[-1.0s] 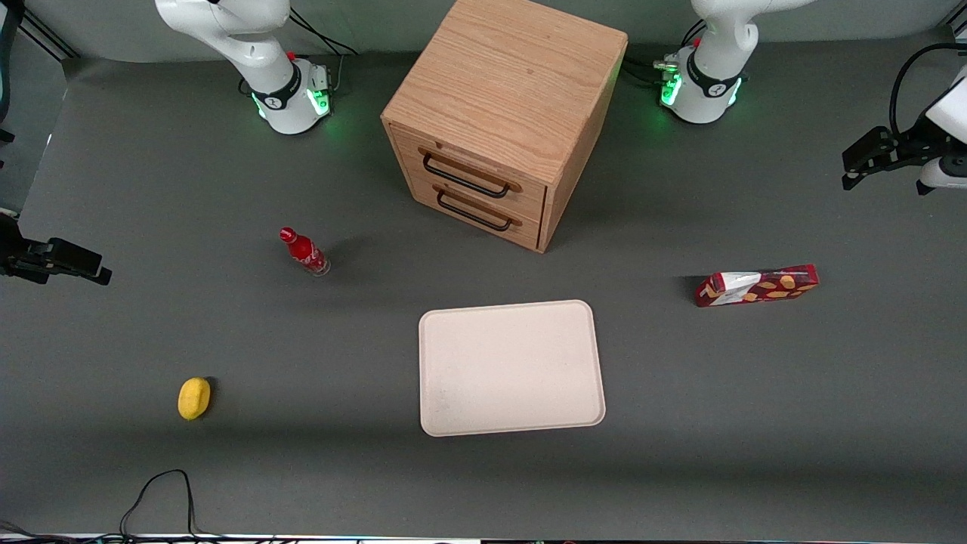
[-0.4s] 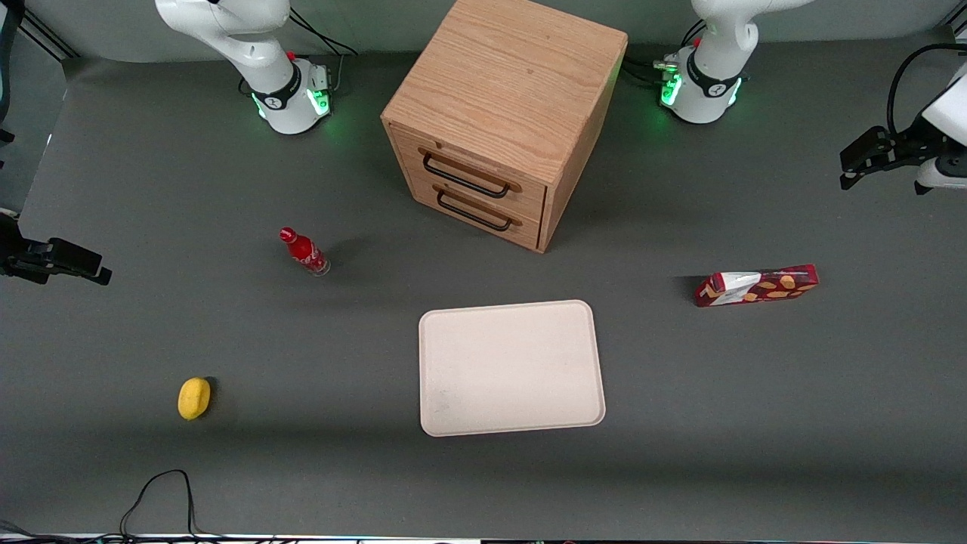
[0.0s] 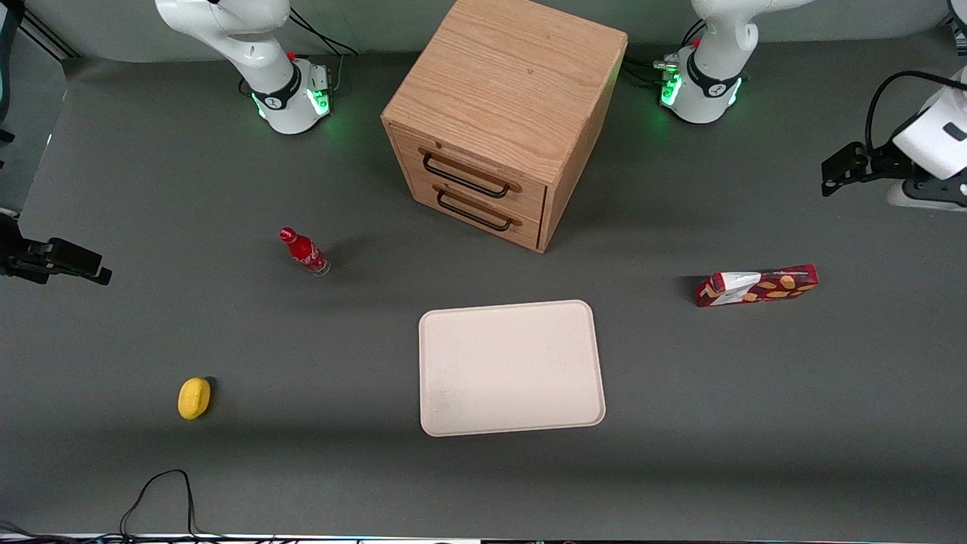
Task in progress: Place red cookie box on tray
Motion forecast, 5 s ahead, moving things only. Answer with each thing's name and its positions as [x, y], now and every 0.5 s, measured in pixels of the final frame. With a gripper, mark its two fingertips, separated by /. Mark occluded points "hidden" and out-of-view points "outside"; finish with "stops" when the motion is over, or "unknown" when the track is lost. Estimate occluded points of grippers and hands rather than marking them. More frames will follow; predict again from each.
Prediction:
red cookie box: [757, 286] [757, 286] [757, 286] [757, 286] [757, 286] [757, 286] [757, 288] [785, 279] [813, 253] [761, 253] [643, 306]
gripper: [825, 192]/[888, 197] [820, 202]/[876, 228] [800, 241]/[833, 281] [765, 253]/[788, 291] [752, 263]/[771, 299] [747, 272]/[760, 298] [751, 284]/[752, 286] [778, 279]/[779, 280] [816, 251]/[818, 252] [762, 257]/[765, 257] [638, 314]/[641, 313]

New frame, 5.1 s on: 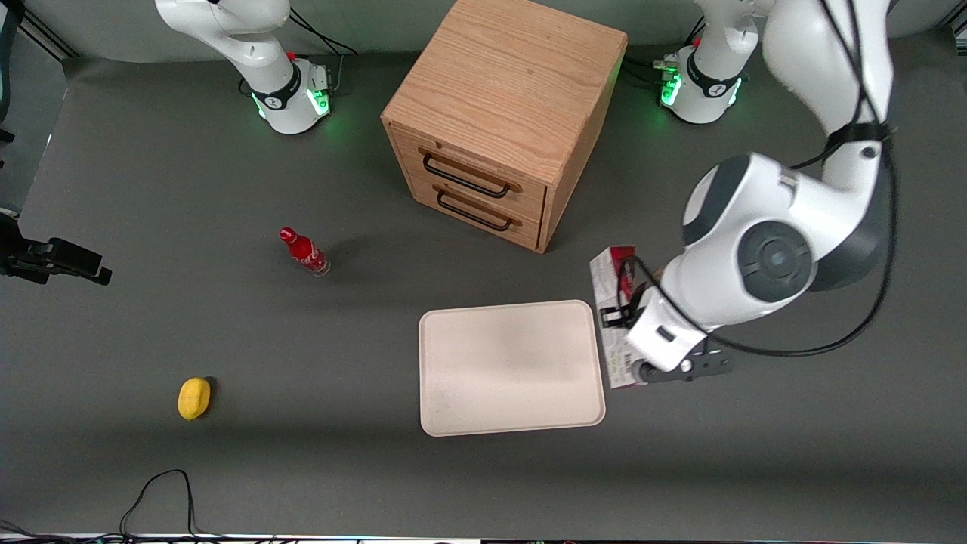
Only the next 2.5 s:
red cookie box: [619, 317] [592, 345] [581, 354] stops
gripper: [621, 324]/[623, 324] [597, 352]/[599, 352] [581, 358]/[583, 358] [575, 359]/[585, 358] [569, 368]/[614, 363] [675, 349]/[726, 337]

